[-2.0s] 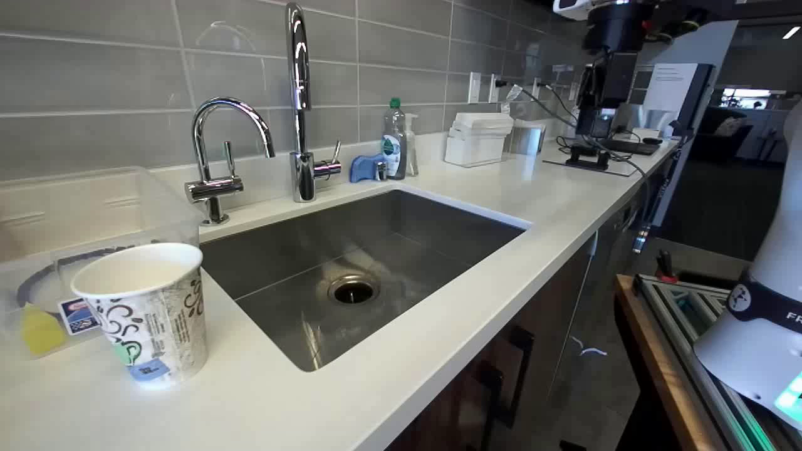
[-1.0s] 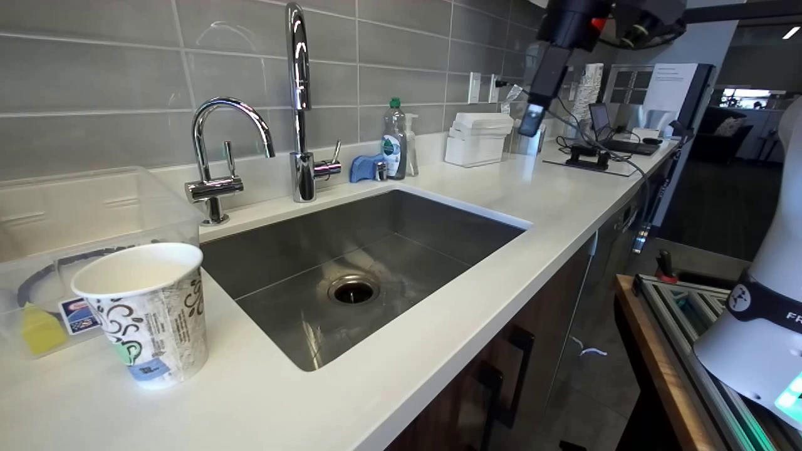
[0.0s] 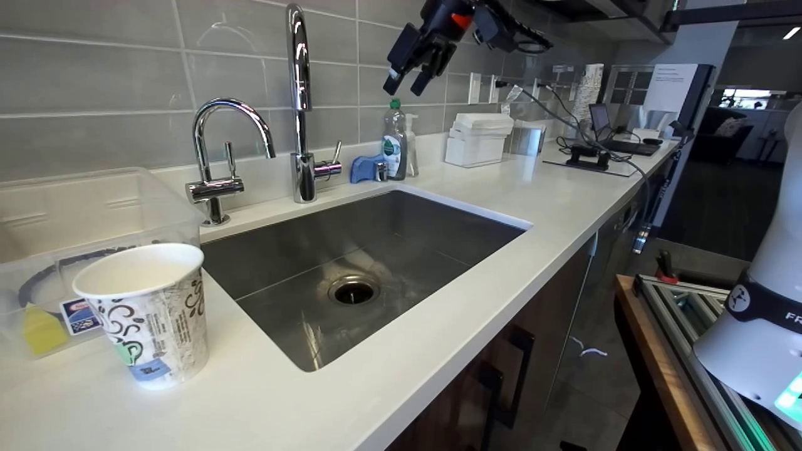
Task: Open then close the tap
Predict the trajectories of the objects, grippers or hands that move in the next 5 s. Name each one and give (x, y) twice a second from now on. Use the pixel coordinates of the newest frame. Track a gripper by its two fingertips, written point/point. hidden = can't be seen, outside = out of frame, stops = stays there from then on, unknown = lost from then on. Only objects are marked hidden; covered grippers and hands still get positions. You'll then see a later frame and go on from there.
gripper: (413, 92)/(389, 92) (399, 88)/(373, 87) (378, 103)/(349, 104) (362, 120)/(331, 121) (347, 127)/(317, 130) (330, 121)/(306, 131) (329, 120)/(306, 130) (319, 123)/(299, 136) (323, 117)/(308, 132) (331, 116)/(319, 134) (335, 122)/(325, 142)

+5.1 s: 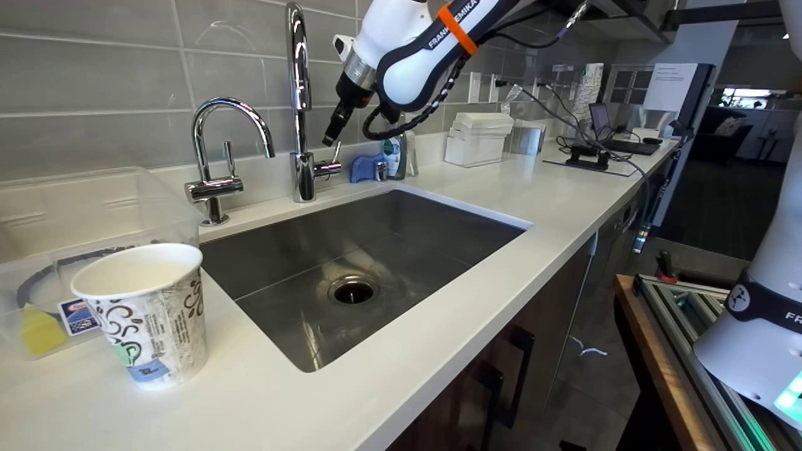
gripper: (336, 123)/(326, 144) (340, 133)/(334, 148) (339, 139)/(335, 150) (336, 142)/(333, 149) (336, 144)/(334, 147) (337, 145)/(336, 149) stops

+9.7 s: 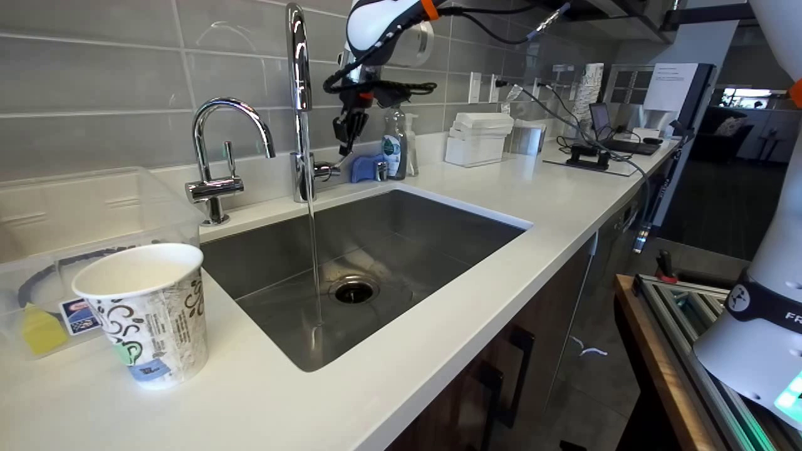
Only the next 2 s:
gripper: (347, 153)/(344, 155) (347, 154)/(344, 155) (343, 136)/(331, 140) (371, 99)/(352, 104) (427, 47)/(410, 48)

